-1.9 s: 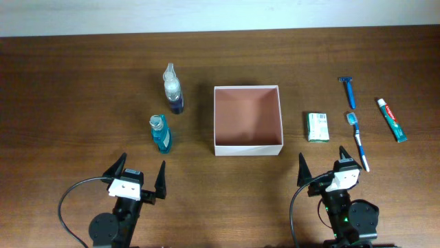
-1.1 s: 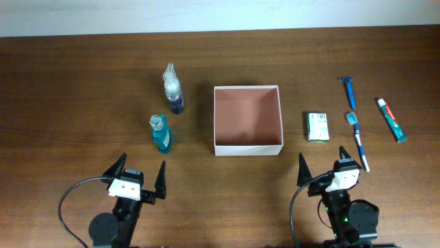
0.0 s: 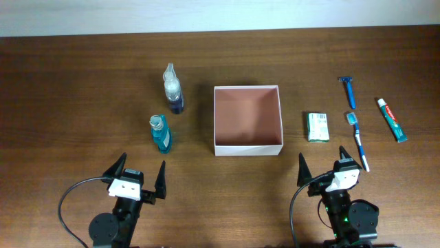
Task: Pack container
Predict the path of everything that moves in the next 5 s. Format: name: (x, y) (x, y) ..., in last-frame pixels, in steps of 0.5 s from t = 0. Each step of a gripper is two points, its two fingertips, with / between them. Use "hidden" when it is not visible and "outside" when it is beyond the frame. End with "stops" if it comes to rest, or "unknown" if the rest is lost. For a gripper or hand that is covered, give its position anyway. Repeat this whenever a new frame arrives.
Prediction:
robot's left gripper: (127, 155)/(163, 163) (128, 154)/(164, 163) (129, 147)/(168, 162) (140, 120)/(176, 146) (134, 107)/(168, 115) (136, 116)/(171, 119) (137, 125)/(171, 126) (140, 127)/(173, 129) (142, 127)/(175, 128) (142, 126)/(175, 127) (147, 128)/(169, 129)

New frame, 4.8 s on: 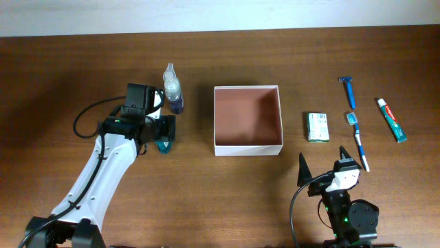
teal mouthwash bottle: (161, 134) (161, 134) (161, 134) (160, 136) hidden hidden hidden (229, 119) (229, 125) (227, 124) (226, 115)
robot's left gripper: (145, 126)/(172, 127) (148, 128)/(168, 129) (151, 128)/(165, 129) (152, 129)/(164, 129) (160, 114)/(173, 115) (206, 93)/(220, 98) (215, 99)/(229, 100) (221, 109)/(234, 110) (221, 116)/(233, 117) (218, 115)/(230, 116) (219, 108)/(231, 109)

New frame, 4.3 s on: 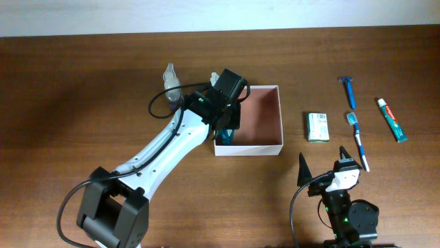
teal mouthwash bottle: (228, 127) (226, 119) (225, 110) (223, 103) stops
robot's left gripper: (219, 116)/(231, 116) (217, 114)/(229, 114) (217, 102)/(230, 103) (214, 95)/(226, 96) (215, 95)/(228, 96) (216, 96)/(228, 97) (216, 97)/(228, 98) (215, 96)/(230, 97) (212, 91)/(230, 93) (200, 64)/(226, 68) (145, 61)/(175, 58)

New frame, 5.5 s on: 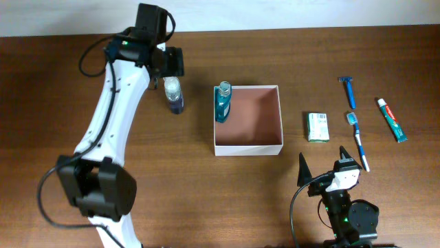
teal mouthwash bottle: (223, 103) (223, 103) (223, 103) (223, 103) (223, 103) (224, 103) (251, 116) stops
clear pump bottle with blue liquid: (173, 90) (173, 90) (173, 90) (173, 90) (182, 77) (207, 68) (244, 94) (242, 95) (242, 106) (242, 110) (241, 111)
robot's left gripper: (149, 68)/(177, 66) (156, 78)/(182, 77) (162, 77)/(177, 77) (166, 77)/(177, 77) (168, 65)/(178, 65) (202, 45)/(213, 47) (249, 57)/(259, 60) (245, 59)/(255, 62) (244, 81)/(253, 84) (242, 88)/(251, 91) (239, 88)/(248, 91)

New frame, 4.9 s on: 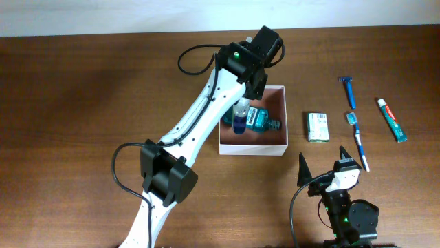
clear pump bottle with blue liquid: (241, 111) (239, 113) (238, 116) (240, 117) (239, 118) (236, 121) (234, 122) stops
robot's left gripper: (240, 88)/(249, 90) (239, 89)/(248, 92) (241, 93)/(250, 98) (247, 95)/(255, 99) (246, 97)/(254, 101) (241, 104)/(250, 108) (237, 105)/(249, 113) (234, 77)/(255, 90) (167, 40)/(207, 44) (90, 43)/(129, 32) (76, 47)/(115, 34)

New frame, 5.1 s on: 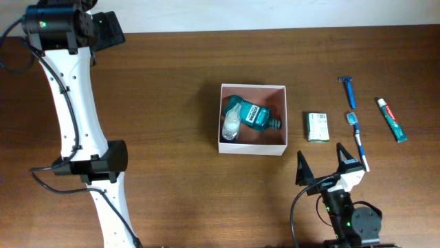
robot's right gripper: (301, 153)/(335, 146) (325, 135)/(366, 133) (331, 96)/(368, 98) (313, 117)/(343, 118) (306, 126)/(334, 123) (306, 125)/(334, 123) (305, 128)/(332, 126) stops

